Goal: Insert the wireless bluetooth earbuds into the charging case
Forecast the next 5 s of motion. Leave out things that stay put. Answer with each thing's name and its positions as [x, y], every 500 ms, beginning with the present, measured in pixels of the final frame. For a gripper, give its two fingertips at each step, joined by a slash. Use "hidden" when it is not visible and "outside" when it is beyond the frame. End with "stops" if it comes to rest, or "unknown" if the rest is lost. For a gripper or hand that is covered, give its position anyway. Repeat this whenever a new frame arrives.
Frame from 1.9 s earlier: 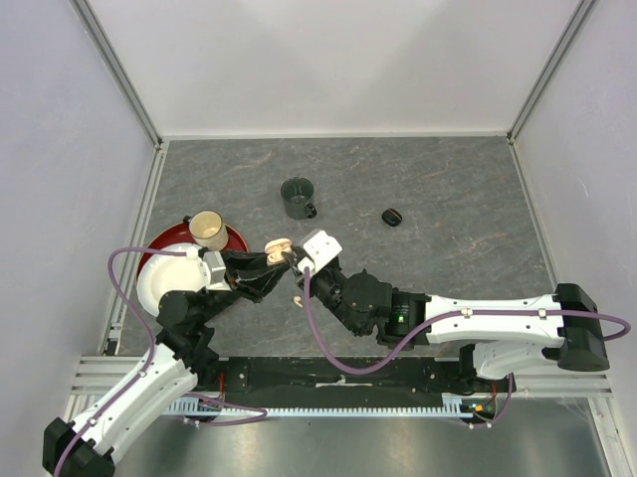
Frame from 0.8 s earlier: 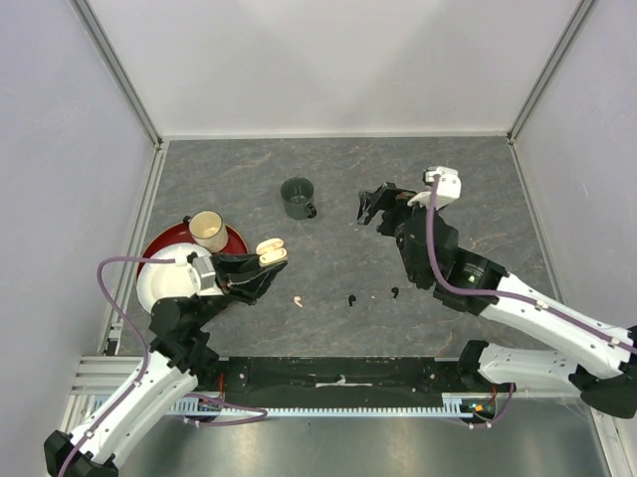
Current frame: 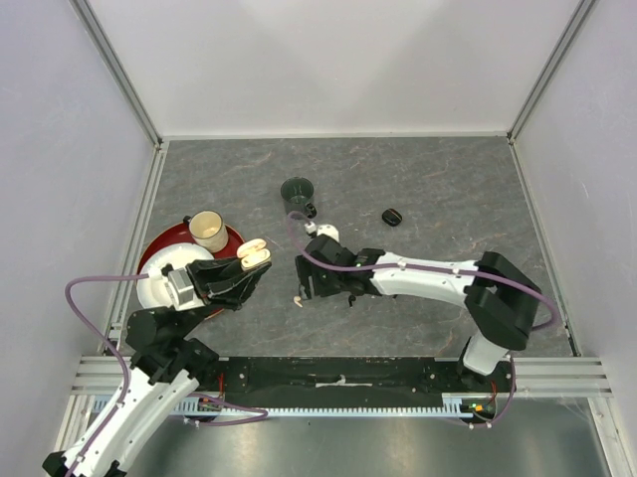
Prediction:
robot's right gripper: [302, 291]/[328, 285] [287, 299]/[306, 293] [286, 301]/[303, 296] [288, 299]/[302, 294] [290, 298]/[303, 294] [294, 299]/[303, 296] [297, 296]/[302, 295] [341, 267]/[345, 267] [338, 264]/[352, 267] [340, 268]/[352, 268] [338, 266]/[348, 266]

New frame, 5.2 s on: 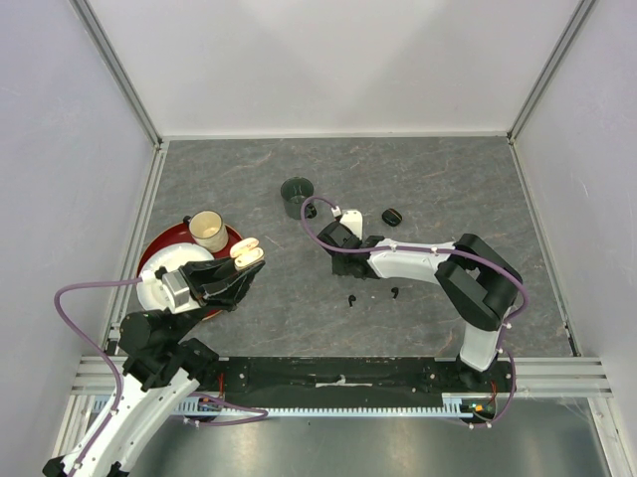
cream charging case: [247, 253] [247, 253] [247, 253] [258, 248] [262, 246] [266, 248] stops
cream earbud: hidden hidden hidden [334, 233] [308, 237] [291, 242] hidden hidden hidden hidden hidden
robot's left gripper: [257, 251]/[263, 258] [257, 251]/[263, 258] [257, 250]/[263, 257] [267, 246]/[273, 253] [272, 244]/[277, 251] [276, 247]/[280, 254] stops
robot's right gripper: [339, 266]/[347, 265] [341, 266]/[346, 266] [343, 247]/[347, 247] [335, 223]/[339, 222] [302, 239]/[306, 236] [286, 240]/[290, 236] [272, 242]/[276, 239] [264, 247]/[268, 243] stops

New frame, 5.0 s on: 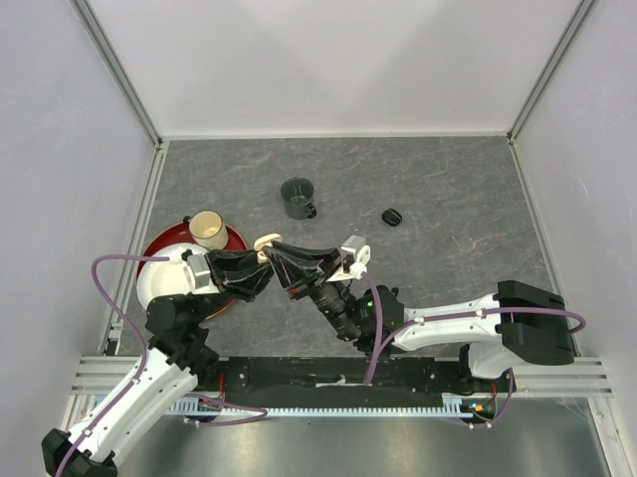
robot's right gripper: [267, 245]/[271, 241] [266, 244]/[270, 241] [264, 246]/[268, 243] [265, 249]/[269, 246] [265, 252]/[269, 249] [263, 251]/[268, 248] [263, 252]/[269, 248] [260, 257]/[272, 248] [272, 240]/[294, 223] [319, 203]/[355, 197] [347, 199]/[377, 199]

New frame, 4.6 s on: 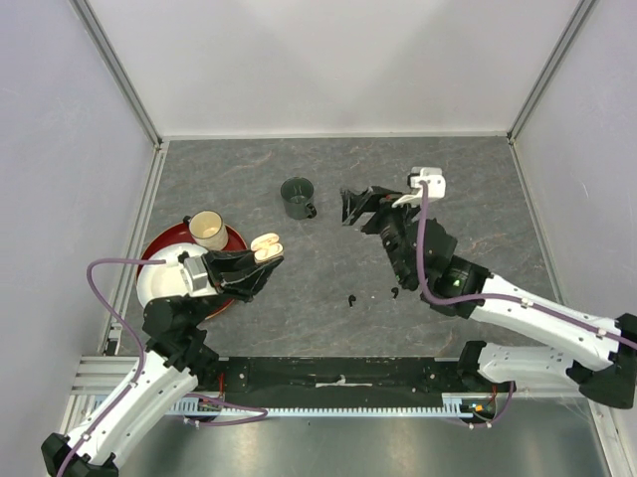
cream charging case: [267, 247] [264, 246] [275, 250] [287, 254] [293, 259] [296, 263] [306, 248] [320, 247] [329, 252] stops
cream earbud: [262, 254] [259, 253] [270, 256] [282, 259] [287, 264] hidden hidden hidden hidden hidden hidden
robot's left gripper: [277, 247]/[282, 255] [275, 243]/[279, 251] [284, 251]/[288, 260] [297, 254]/[300, 263] [303, 261]/[305, 270] [305, 261]/[307, 270] [307, 250]/[309, 257] [326, 256]/[330, 256] [335, 256]/[339, 253] [338, 255]/[341, 252] [335, 256]/[345, 245]
robot's right gripper: [343, 188]/[377, 188] [341, 210]/[370, 209] [323, 221]/[349, 215] [303, 230]/[327, 221] [291, 235]/[310, 224] [297, 249]/[314, 236] [339, 217]/[369, 215] [359, 226]/[390, 228] [369, 229]/[399, 232] stops

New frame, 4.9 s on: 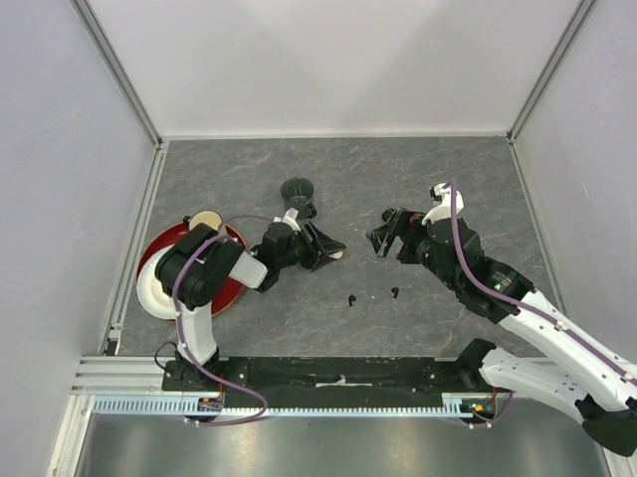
black charging case: [392, 217] [392, 217] [392, 217] [392, 217] hidden hidden hidden hidden hidden [372, 234] [368, 243]
robot's left gripper: [336, 256]/[344, 246] [324, 263]/[339, 252] [314, 260]/[332, 255] [299, 275]/[314, 280] [286, 268]/[303, 278] [286, 268]/[304, 279] [281, 267]/[300, 275] [281, 266]/[299, 272] [288, 258]/[305, 263] [296, 240]/[311, 246] [289, 230]/[302, 240]
robot's right gripper: [370, 232]/[401, 235] [372, 231]/[403, 236] [390, 224]/[423, 229] [389, 230]/[418, 226] [383, 222]/[405, 214] [383, 222]/[400, 213] [385, 223]/[402, 214] [391, 227]/[404, 221] [380, 211]/[393, 202] [366, 245]/[377, 229] [362, 255]/[371, 239]

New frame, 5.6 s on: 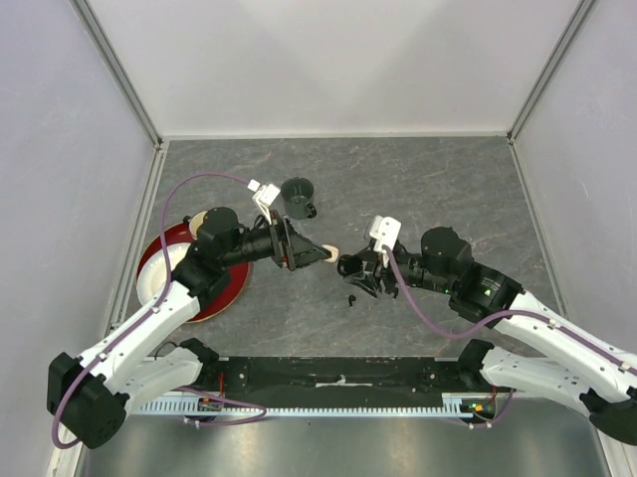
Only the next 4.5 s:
black charging case: [349, 264] [337, 261] [333, 256] [332, 255] [331, 258] [331, 258] [313, 252] [295, 245] stops
robot's left gripper: [319, 247]/[330, 253] [318, 256]/[328, 260] [321, 259]/[329, 264] [327, 260]/[332, 264] [332, 264]/[337, 266] [333, 264]/[336, 265] [308, 254]/[312, 258] [298, 245]/[302, 251] stops
robot's right gripper: [345, 277]/[353, 258] [331, 276]/[340, 256] [325, 266]/[336, 247] [325, 267]/[335, 248] [323, 272]/[333, 252] [322, 271]/[332, 252] [319, 250]/[347, 228] [306, 227]/[321, 235] [293, 237]/[300, 253] [291, 240]/[295, 254]

